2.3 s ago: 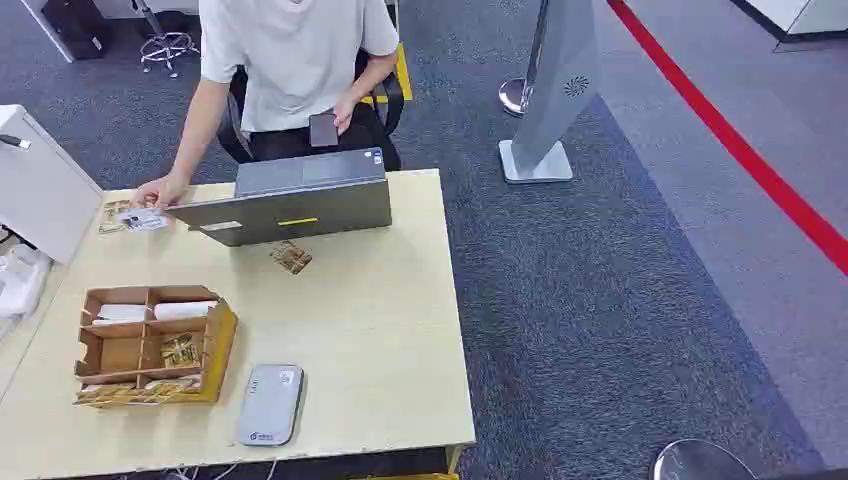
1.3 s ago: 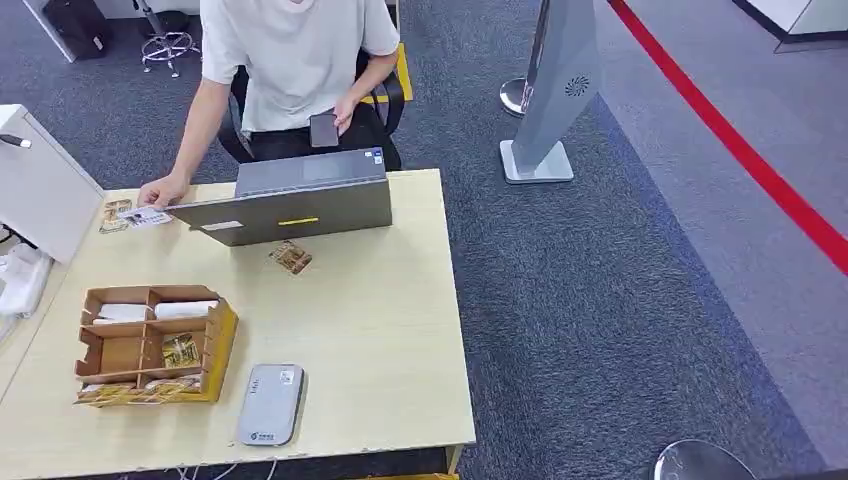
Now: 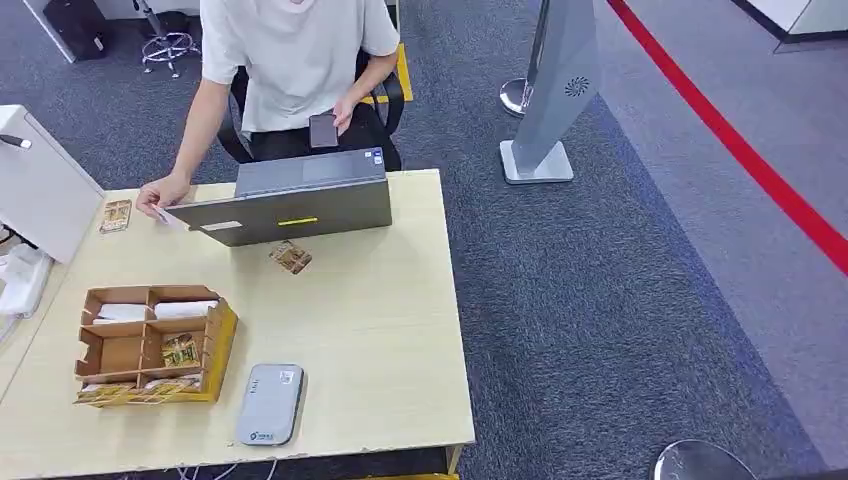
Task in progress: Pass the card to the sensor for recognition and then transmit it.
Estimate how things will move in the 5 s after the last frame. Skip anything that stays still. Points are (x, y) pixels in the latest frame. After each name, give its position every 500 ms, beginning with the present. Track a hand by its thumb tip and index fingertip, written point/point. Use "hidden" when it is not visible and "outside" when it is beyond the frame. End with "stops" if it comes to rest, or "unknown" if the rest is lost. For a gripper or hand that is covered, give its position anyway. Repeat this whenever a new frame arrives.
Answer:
white ID card: (164, 215) (161, 215) (158, 215) (156, 215) (153, 215) (151, 215) (151, 218) (151, 222) (152, 223) (153, 223) (141, 219)
human hand on the left: (160, 207)/(151, 214) (160, 208)/(148, 212) (159, 209)/(145, 210) (159, 209)/(142, 209) (160, 208)/(140, 208) (161, 207)/(138, 207) (161, 207)/(137, 206) (159, 208)/(135, 206) (159, 208)/(135, 204) (160, 207)/(136, 204) (149, 209)/(126, 205)

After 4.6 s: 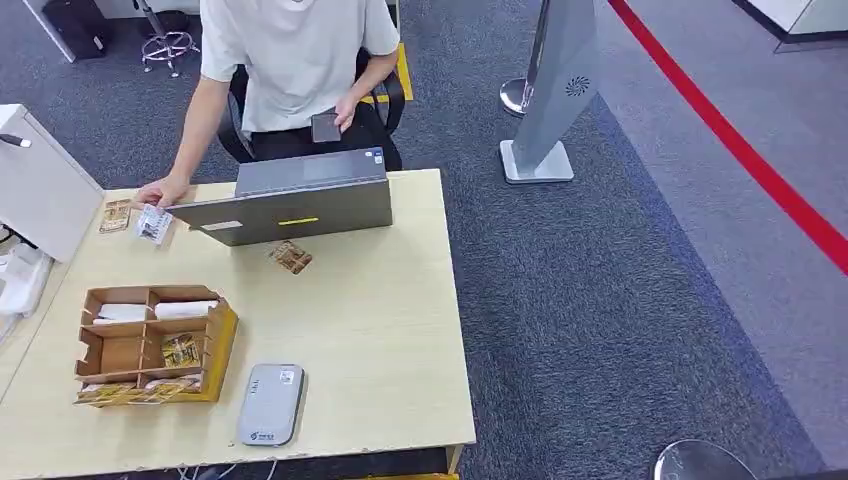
white ID card: (154, 223) (138, 218) (130, 217) (126, 221) (117, 224) (104, 221) (101, 217) (96, 212) (68, 233) (26, 272) (43, 266)
human hand on the left: (160, 207)/(136, 204) (146, 210)/(123, 205) (140, 208)/(122, 205) (136, 209)/(122, 207) (127, 209)/(114, 208) (112, 205)/(100, 205) (107, 200)/(96, 200) (100, 195)/(90, 196) (71, 215)/(60, 215) (30, 251)/(19, 249) (43, 251)/(32, 248)
robot hand: outside outside outside outside (90, 461)/(11, 402) outside outside (1, 404)/(0, 378) (18, 356)/(3, 324) (46, 276)/(8, 233) (47, 275)/(24, 249)

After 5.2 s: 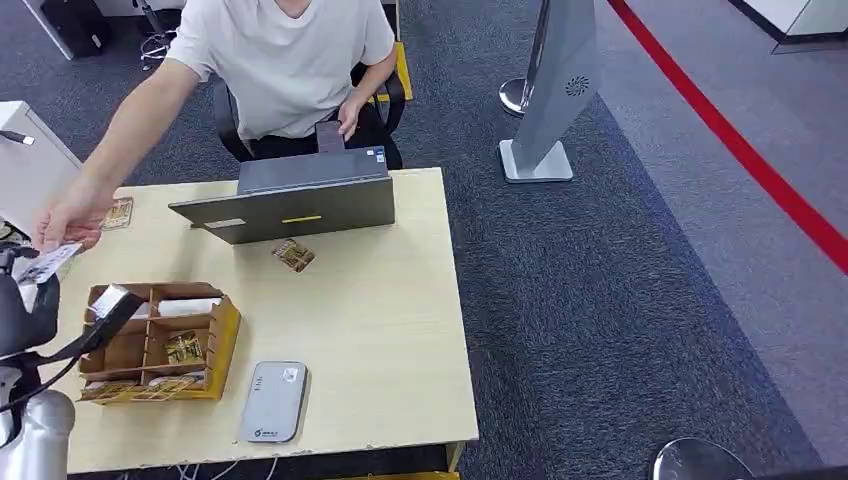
white ID card: (49, 264) (42, 276) (90, 285) (197, 284) (234, 289) (233, 308) (245, 318) (253, 332) (245, 363) (235, 408) (235, 430)
human hand on the left: (48, 251)/(37, 248) (163, 187)/(155, 191) (254, 153)/(245, 160) (292, 156)/(278, 163) stops
robot hand: (48, 274)/(30, 255) (49, 274)/(36, 260) (104, 278)/(98, 266) (205, 285)/(204, 272) (237, 295)/(236, 281) (247, 313)/(248, 297) (260, 322)/(262, 307) (266, 334)/(269, 320) (247, 365)/(251, 351) (237, 412)/(241, 398) (236, 434)/(239, 418)

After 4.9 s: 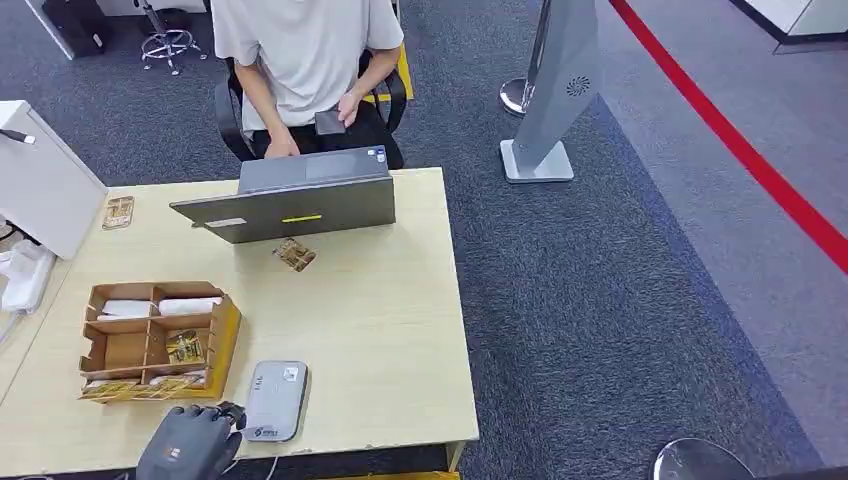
white ID card: (235, 431) (235, 425) (235, 419) (233, 418) (176, 292) (179, 282) (139, 263) (120, 256) (114, 252) (120, 259) (139, 290)
human hand on the left: (297, 155)/(281, 162) (272, 152)/(256, 162) (247, 148)/(232, 162) (188, 167)/(174, 183) (163, 200)/(147, 215) (158, 219)/(144, 237) (154, 249)/(138, 255) (157, 253)/(128, 251) (161, 250)/(125, 247) (167, 252)/(126, 252) (183, 265)/(140, 275)
robot hand: (237, 435)/(240, 419) (232, 429)/(234, 414) (226, 424)/(229, 408) (224, 423)/(227, 407) (168, 300)/(170, 285) (168, 292)/(171, 277) (139, 273)/(139, 257) (119, 267)/(118, 250) (111, 262)/(110, 246) (117, 269)/(115, 252) (138, 300)/(136, 283)

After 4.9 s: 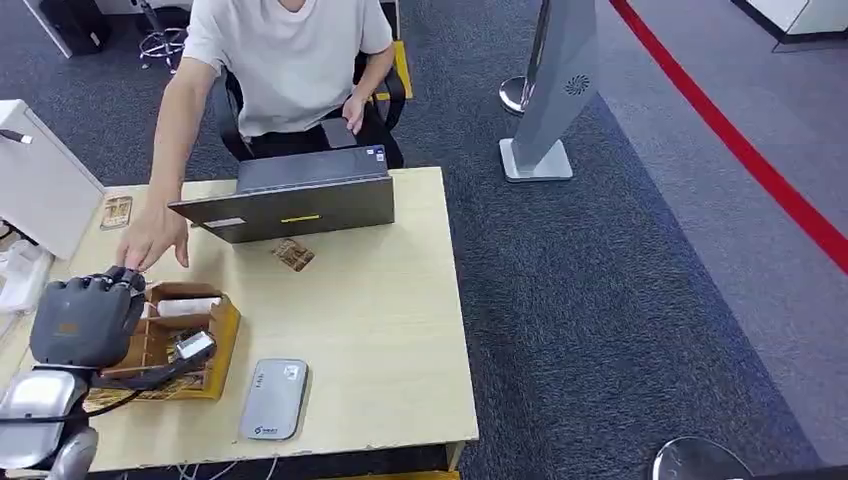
white ID card: (138, 289) (146, 296) (147, 296) (142, 297) (151, 264) (160, 232) (165, 212) stops
human hand on the left: (184, 265)/(138, 274) (180, 265)/(147, 278) (186, 278)/(156, 288) (193, 274)/(150, 286) (186, 249)/(150, 263) (178, 223)/(150, 239) (173, 208)/(148, 224) stops
robot hand: (138, 298)/(136, 281) (136, 308)/(135, 290) (138, 308)/(135, 290) (142, 320)/(143, 266) (132, 356)/(128, 290) (121, 392)/(114, 313) (117, 419)/(107, 332) (122, 431)/(113, 345) (127, 434)/(118, 349) (132, 422)/(126, 339) (147, 416)/(140, 336)

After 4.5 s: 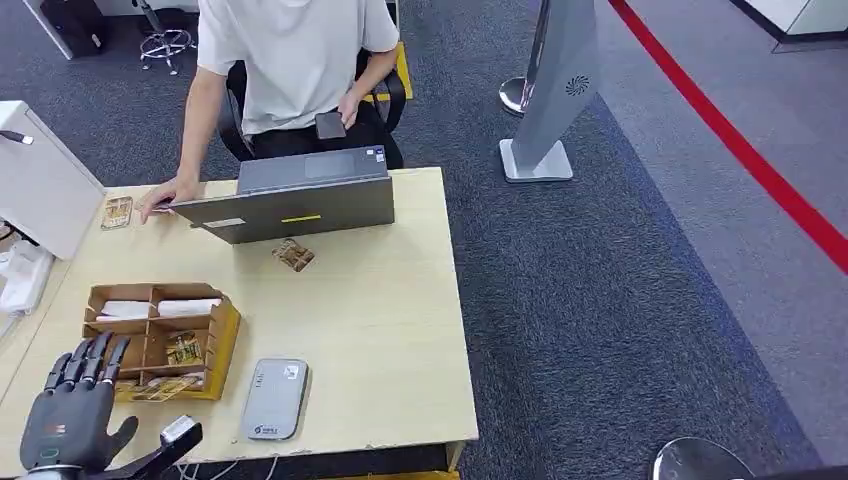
robot hand: (132, 422)/(126, 339) (147, 416)/(140, 336) (161, 410)/(155, 333) (175, 404)/(170, 330) (183, 403)/(179, 329) (197, 399)/(196, 325) (195, 401)/(193, 325) (193, 404)/(191, 327) (188, 411)/(187, 333) (174, 418)/(168, 338) (154, 420)/(143, 341)

